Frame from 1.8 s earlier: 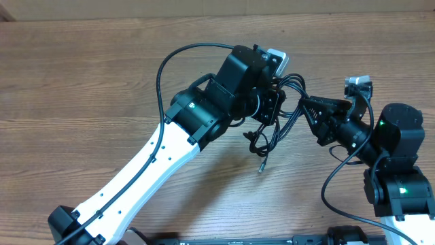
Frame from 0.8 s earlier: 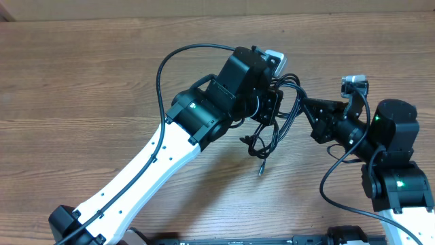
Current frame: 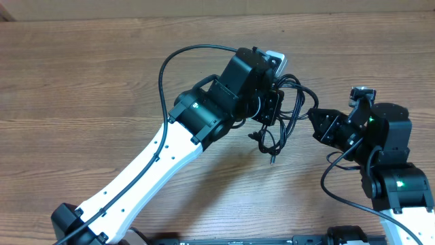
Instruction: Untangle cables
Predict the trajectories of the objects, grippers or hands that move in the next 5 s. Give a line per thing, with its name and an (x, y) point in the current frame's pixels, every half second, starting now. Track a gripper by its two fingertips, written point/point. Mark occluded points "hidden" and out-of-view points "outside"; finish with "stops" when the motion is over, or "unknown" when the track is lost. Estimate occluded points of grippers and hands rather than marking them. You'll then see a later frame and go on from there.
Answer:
tangled black cables: (281, 116) (280, 115) (279, 114) (277, 115) (277, 122) (278, 129) (278, 129) (277, 127) (284, 131) (282, 134) (278, 131)
robot's left gripper: (280, 98)/(280, 98) (280, 99)/(280, 99) (277, 97)/(277, 97) (275, 98)/(275, 98) (280, 105)/(280, 105) (284, 112)/(284, 112) (288, 117)/(289, 117) (282, 111)/(282, 112) (291, 118)/(291, 118) (293, 119)/(293, 119) (288, 113)/(288, 114)
robot's right gripper: (312, 113)/(312, 113) (311, 126)/(311, 126) (314, 129)/(314, 129) (303, 112)/(308, 113) (293, 109)/(309, 103) (304, 102)/(321, 97) (309, 100)/(317, 98) (308, 103)/(319, 100) (303, 109)/(311, 104) (307, 108)/(307, 108) (307, 112)/(307, 112)

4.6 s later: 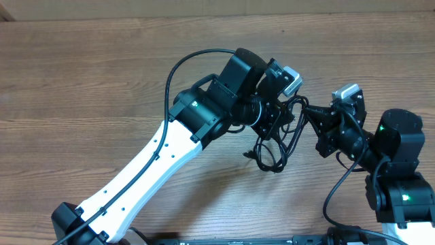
tangled black cables: (281, 135) (278, 130) (275, 126) (272, 121) (277, 127) (277, 131) (277, 133) (277, 133) (276, 133) (273, 123) (279, 105)
robot's left gripper: (293, 119)/(293, 119) (283, 109)/(283, 109) (270, 102)/(270, 102) (274, 104)/(274, 104) (282, 112)/(282, 112) (280, 117)/(280, 117) (282, 120)/(282, 120) (284, 122)/(284, 122) (284, 122)/(284, 122) (277, 111)/(278, 111) (282, 96)/(282, 97)
robot's right gripper: (306, 109)/(306, 109) (308, 112)/(308, 112) (316, 114)/(316, 114) (318, 117)/(321, 117) (292, 126)/(314, 113) (297, 119)/(315, 110) (304, 113)/(325, 107) (311, 111)/(331, 110) (315, 116)/(335, 119) (301, 120)/(319, 120) (290, 131)/(307, 124)

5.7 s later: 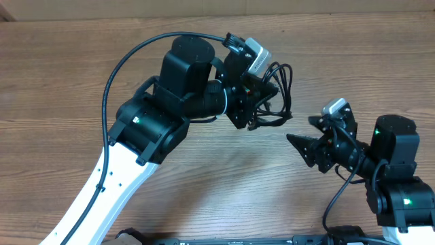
tangled black cables: (273, 97) (281, 103) (272, 110) (262, 125) (254, 137) (255, 137) (257, 137) (257, 138) (256, 137) (253, 134) (248, 137)
robot's left gripper: (277, 90)/(277, 90) (283, 93)/(283, 93) (272, 87)/(272, 87) (224, 72)/(245, 80) (221, 77)/(256, 97) (248, 102)/(266, 125) (250, 111)/(266, 146) (252, 111)/(266, 149) (254, 110)/(268, 148) (258, 115)/(270, 148) (260, 114)/(271, 145)
robot's right gripper: (290, 135)/(308, 119) (289, 120)/(299, 111) (289, 120)/(290, 119) (288, 126)/(288, 125) (290, 128)/(290, 128) (290, 128)/(291, 127) (290, 128)/(291, 127) (287, 127)/(288, 127) (285, 128)/(286, 127) (282, 122)/(283, 121) (281, 124)/(282, 123)

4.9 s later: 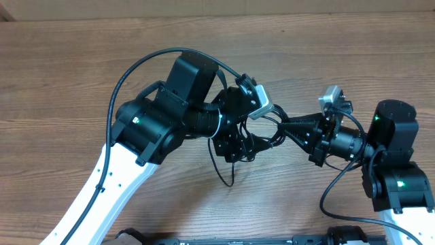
robot's left gripper: (259, 114)/(270, 146) (256, 109)/(267, 136) (243, 101)/(259, 125) (244, 104)/(259, 127) (247, 108)/(261, 130) (252, 112)/(263, 130) (256, 117)/(261, 126) (260, 120)/(262, 123) (265, 117)/(265, 117) (263, 113)/(263, 113) (259, 106)/(259, 106)
robot's right gripper: (281, 124)/(282, 123) (282, 123)/(282, 122) (282, 123)/(282, 122) (280, 124)/(281, 122) (280, 124)/(281, 122) (280, 124)/(281, 122) (280, 124)/(280, 123) (280, 125)/(280, 123) (277, 129)/(282, 120) (276, 132)/(287, 114) (279, 126)/(293, 111)

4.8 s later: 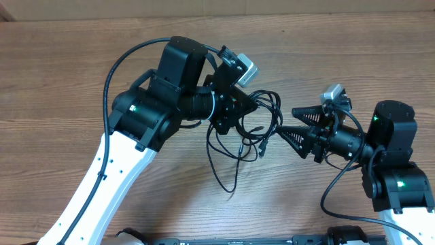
tangled black cables: (247, 132) (251, 132) (254, 136) (257, 141) (255, 143) (254, 142) (255, 141) (260, 137) (264, 134) stops
robot's left gripper: (256, 106)/(257, 106) (263, 107)/(263, 108) (268, 113)/(268, 113) (274, 123)/(274, 123) (284, 134)/(284, 134) (284, 132)/(284, 132) (282, 126)/(282, 126) (277, 124)/(277, 124) (276, 125)/(276, 125) (268, 120)/(273, 126) (270, 108)/(283, 126)
robot's right gripper: (278, 128)/(292, 112) (280, 125)/(292, 112) (280, 118)/(295, 100) (281, 114)/(297, 95) (281, 105)/(298, 90) (284, 104)/(304, 93) (293, 105)/(317, 97) (300, 104)/(317, 99) (300, 101)/(300, 101) (295, 95)/(296, 94) (294, 98)/(294, 98)

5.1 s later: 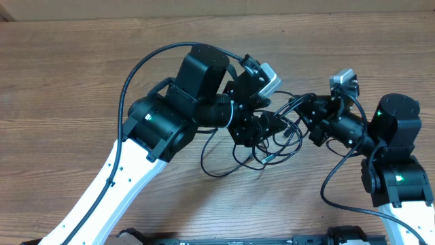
tangled black cables: (264, 134) (261, 137) (257, 139) (254, 140) (253, 139) (251, 137) (249, 134) (245, 132) (243, 137) (245, 133) (232, 130)
robot's left gripper: (271, 105)/(286, 126) (276, 102)/(292, 124) (290, 111)/(290, 112) (279, 100)/(279, 100) (280, 109)/(281, 109) (289, 101)/(289, 101) (269, 85)/(269, 85) (260, 81)/(260, 81) (269, 99)/(269, 100) (274, 91)/(274, 91) (254, 80)/(254, 80)
robot's right gripper: (293, 100)/(293, 99) (287, 107)/(288, 106) (280, 115)/(295, 100) (280, 117)/(305, 101) (285, 106)/(313, 93) (283, 115)/(311, 108) (285, 114)/(315, 109) (276, 124)/(300, 118) (275, 111)/(298, 101) (277, 124)/(302, 121) (272, 122)/(293, 117)

